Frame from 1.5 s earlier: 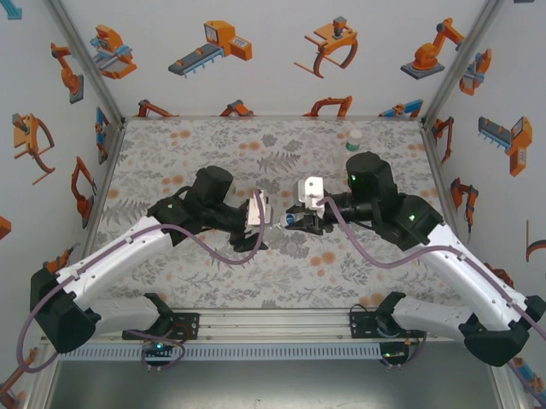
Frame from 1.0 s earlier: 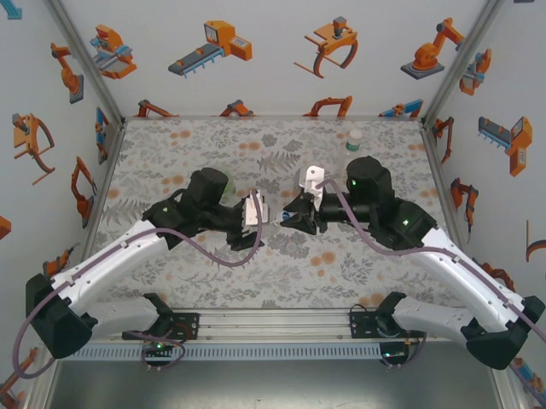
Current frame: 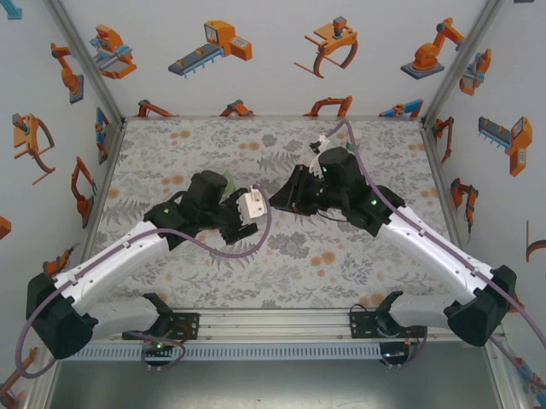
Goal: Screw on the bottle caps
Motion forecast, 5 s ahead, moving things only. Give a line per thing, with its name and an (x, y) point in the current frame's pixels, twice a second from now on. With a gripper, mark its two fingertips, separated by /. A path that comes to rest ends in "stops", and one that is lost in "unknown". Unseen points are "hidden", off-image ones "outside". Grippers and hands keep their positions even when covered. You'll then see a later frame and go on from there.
clear plastic bottle: (253, 218) (257, 219) (261, 220) (263, 224) (263, 224) (260, 222) (253, 217) (252, 215) (255, 219) (259, 225) (263, 230)
blue and white cap: (275, 202) (279, 204) (284, 205) (285, 212) (285, 213) (282, 210) (274, 201) (272, 197) (276, 203) (282, 212) (287, 220)
robot's left gripper: (257, 208)/(262, 227) (265, 201)/(270, 221) (273, 209)/(274, 229) (275, 217)/(275, 237) (275, 217)/(275, 237) (275, 216)/(274, 236) (261, 204)/(265, 223) (257, 202)/(262, 221) (271, 210)/(272, 230) (277, 224)/(274, 244) (277, 227)/(274, 246)
robot's right gripper: (274, 187)/(281, 191) (279, 176)/(294, 180) (288, 207)/(293, 186) (284, 225)/(282, 202) (278, 219)/(277, 202) (276, 214)/(276, 201) (272, 185)/(279, 184) (270, 182)/(278, 186) (275, 195)/(285, 181) (285, 226)/(282, 205) (281, 228)/(278, 211)

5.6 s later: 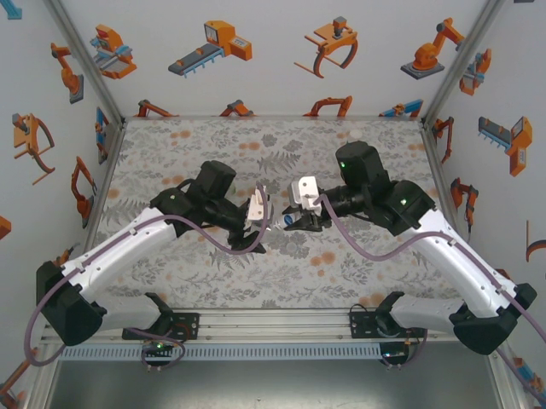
clear plastic bottle: (263, 230) (253, 221) (250, 212) (251, 211) (255, 217) (260, 225) (264, 233) (264, 233) (264, 233) (260, 228) (250, 215)
blue and white cap: (286, 221) (277, 210) (271, 193) (272, 192) (277, 201) (284, 215) (289, 226) (290, 227) (289, 226) (283, 217) (271, 198)
robot's left gripper: (276, 226)/(273, 245) (262, 209)/(265, 228) (252, 195)/(258, 214) (253, 193)/(260, 212) (267, 206)/(270, 226) (277, 227)/(275, 245) (278, 232)/(275, 251) (278, 233)/(275, 251) (278, 233)/(275, 251) (271, 220)/(271, 240) (259, 197)/(264, 217)
robot's right gripper: (279, 226)/(277, 212) (269, 197)/(274, 190) (272, 177)/(278, 181) (272, 175)/(281, 179) (284, 195)/(293, 181) (294, 236)/(292, 212) (288, 239)/(284, 216) (284, 238)/(281, 219) (283, 235)/(280, 221) (274, 217)/(276, 205) (270, 179)/(277, 179)

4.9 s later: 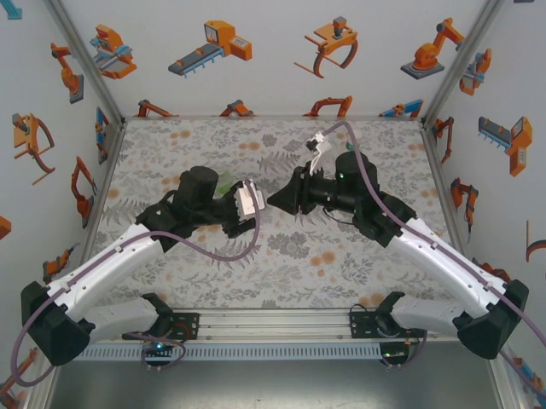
clear plastic bottle: (250, 216) (248, 211) (250, 210) (265, 228) (266, 234) (266, 237) (266, 238) (261, 227) (255, 212) (255, 207) (256, 207)
blue and white cap: (272, 199) (269, 193) (272, 194) (289, 219) (290, 226) (290, 230) (290, 231) (284, 217) (278, 197) (277, 190) (276, 189)
robot's left gripper: (261, 199)/(265, 219) (255, 195)/(262, 214) (262, 197)/(267, 217) (278, 224)/(276, 243) (281, 237)/(275, 254) (281, 241)/(274, 257) (281, 241)/(274, 257) (276, 227)/(273, 246) (261, 197)/(266, 216) (258, 191)/(265, 209) (265, 196)/(269, 216)
robot's right gripper: (271, 183)/(278, 180) (272, 176)/(279, 180) (272, 179)/(284, 176) (288, 222)/(290, 200) (289, 241)/(285, 216) (286, 241)/(282, 220) (284, 238)/(281, 223) (278, 223)/(279, 211) (276, 185)/(284, 184) (279, 186)/(280, 186) (283, 178)/(294, 177)

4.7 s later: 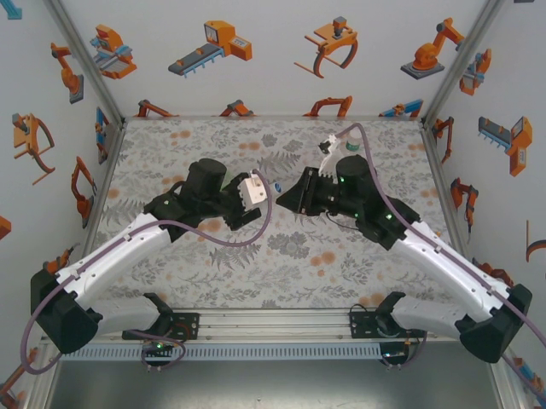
clear plastic bottle: (255, 205) (256, 207) (257, 209) (277, 199) (294, 184) (309, 170) stops
blue and white cap: (276, 187) (276, 189) (276, 191) (293, 179) hidden hidden hidden hidden hidden hidden (315, 149)
robot's left gripper: (260, 192)/(266, 211) (266, 197)/(270, 217) (265, 198)/(269, 217) (262, 191)/(269, 216) (258, 187)/(266, 212) (251, 180)/(262, 204) (250, 179)/(261, 202) (238, 166)/(255, 185) (201, 152)/(224, 161) (186, 156)/(211, 164) (188, 166)/(213, 175)
robot's right gripper: (282, 184)/(288, 184) (278, 174)/(288, 176) (277, 176)/(284, 178) (291, 164)/(300, 165) (308, 143)/(318, 142) (308, 136)/(317, 135) (307, 137)/(317, 136) (305, 134)/(321, 132) (283, 139)/(302, 135) (241, 175)/(260, 163) (217, 177)/(237, 166)

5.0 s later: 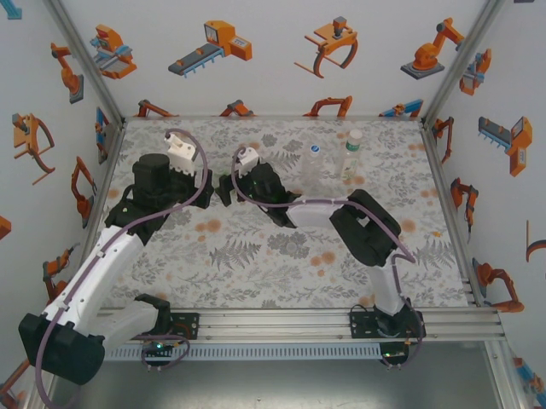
bottle with lime green label: (224, 184) (233, 181) (241, 177) (249, 174) (269, 172) (277, 177) (279, 179) (271, 173) (263, 167) (253, 161) (238, 158)
robot's left gripper: (187, 166)/(212, 175) (189, 166)/(214, 175) (193, 166)/(217, 176) (203, 166)/(225, 179) (223, 165)/(237, 190) (257, 167)/(263, 199) (285, 169)/(285, 199) (292, 174)/(291, 195) (285, 174)/(286, 193) (250, 158)/(257, 173) (237, 157)/(245, 169)
robot's right gripper: (217, 177)/(237, 166) (207, 167)/(225, 159) (211, 169)/(224, 162) (236, 158)/(249, 149) (258, 158)/(266, 144) (272, 176)/(272, 157) (274, 176)/(274, 156) (278, 175)/(279, 154) (282, 174)/(287, 151) (289, 167)/(302, 153) (295, 182)/(307, 181)

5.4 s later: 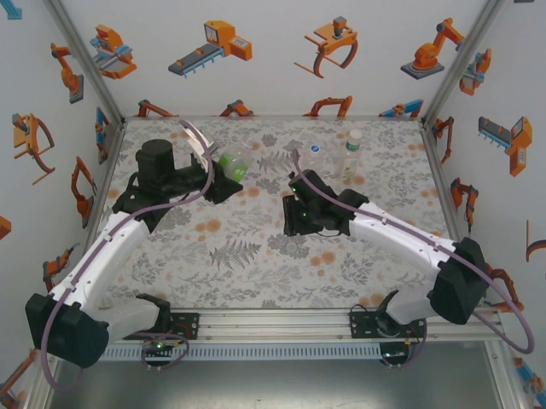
bottle with lime green label: (235, 163) (234, 162) (234, 162) (234, 162) (234, 162) (237, 164) (249, 176) (259, 204) (269, 226) (271, 231) (271, 231)
translucent cap: (294, 246) (294, 246) hidden hidden hidden hidden hidden (304, 213) (300, 222) (298, 226) (296, 228)
robot's left gripper: (232, 162)/(242, 173) (231, 161)/(241, 172) (231, 161)/(241, 172) (231, 161)/(241, 172) (232, 162)/(241, 172) (235, 164)/(244, 175) (245, 177)/(251, 190) (259, 200)/(261, 216) (267, 222)/(266, 240) (269, 225)/(266, 244) (269, 226)/(266, 245)
robot's right gripper: (284, 217)/(297, 215) (283, 231)/(297, 229) (281, 232)/(295, 231) (284, 235)/(295, 234) (285, 235)/(295, 234) (283, 222)/(293, 221) (296, 203)/(305, 200) (297, 204)/(303, 195) (296, 224)/(297, 210) (296, 229)/(295, 215) (293, 231)/(292, 217)

